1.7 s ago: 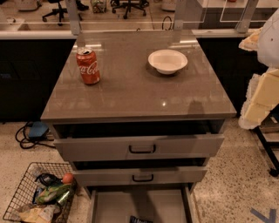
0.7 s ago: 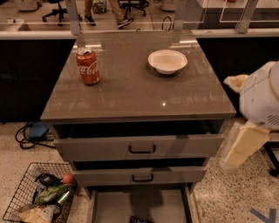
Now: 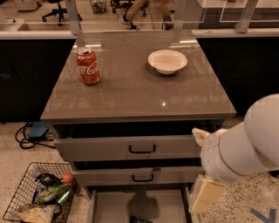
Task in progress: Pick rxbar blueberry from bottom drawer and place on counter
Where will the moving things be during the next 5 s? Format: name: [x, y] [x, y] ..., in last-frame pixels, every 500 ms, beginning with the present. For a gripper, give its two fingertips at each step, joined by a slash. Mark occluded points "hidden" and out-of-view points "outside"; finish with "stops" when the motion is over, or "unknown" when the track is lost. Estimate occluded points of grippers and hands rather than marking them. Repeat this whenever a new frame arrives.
robot gripper: [193, 130]/[194, 211] [187, 144]/[189, 220] [179, 152]/[180, 221] [155, 169]/[162, 221] [148, 179]/[155, 221] [148, 185]/[153, 221] [147, 192]/[151, 221] [148, 196]/[149, 221] [147, 198]/[148, 221] [146, 200]/[146, 221] [144, 205]/[144, 221]

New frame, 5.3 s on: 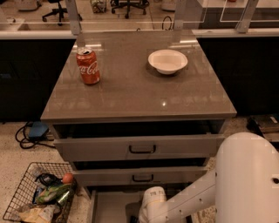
robot gripper: [143, 209]/[143, 221] [142, 209]/[141, 221] [140, 209]/[139, 221] [140, 211]/[138, 221] [142, 213]/[140, 221] [142, 214]/[140, 221] [141, 214]/[139, 221] [141, 215]/[139, 221] [142, 217]/[140, 221] stops

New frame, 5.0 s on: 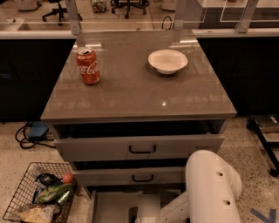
dark blue rxbar blueberry: [142, 221] [142, 221] [143, 221] [143, 221] [145, 220] [149, 217] [154, 214] [155, 213] [153, 212] [149, 209] [147, 206]
robot gripper: [143, 218]/[140, 221] [143, 218]/[140, 221] [143, 218]/[140, 221] [144, 218]/[140, 221] [146, 214]/[141, 221] [148, 208]/[143, 221] [152, 204]/[147, 220] [153, 203]/[148, 219] [150, 201]/[146, 219] [147, 198]/[142, 217] [145, 194]/[140, 214]

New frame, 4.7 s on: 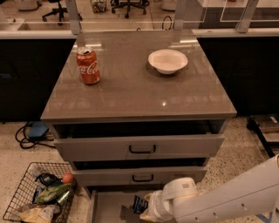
dark blue rxbar blueberry: [147, 208] [147, 204] [146, 200] [146, 195] [146, 188] [147, 183] [148, 179] [148, 174] [146, 171] [144, 154] [142, 137]
robot gripper: [146, 197]/[140, 216] [145, 193]/[140, 213] [144, 189]/[139, 209] [144, 183]/[139, 205] [145, 176]/[139, 198] [146, 172]/[140, 193] [147, 167]/[141, 188] [147, 163]/[140, 183] [145, 158]/[136, 179] [143, 141]/[133, 163] [141, 125]/[131, 146]

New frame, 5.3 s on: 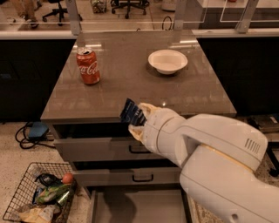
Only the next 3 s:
dark blue rxbar blueberry: [140, 119] [140, 98] [151, 86] [164, 83] [175, 90] [177, 92] [178, 92]
robot gripper: [140, 105]/[129, 128] [141, 85]/[130, 110] [152, 74]/[142, 95] [164, 74]/[155, 89] [175, 81]/[166, 95] [177, 83]/[167, 98] [178, 84]/[168, 98]

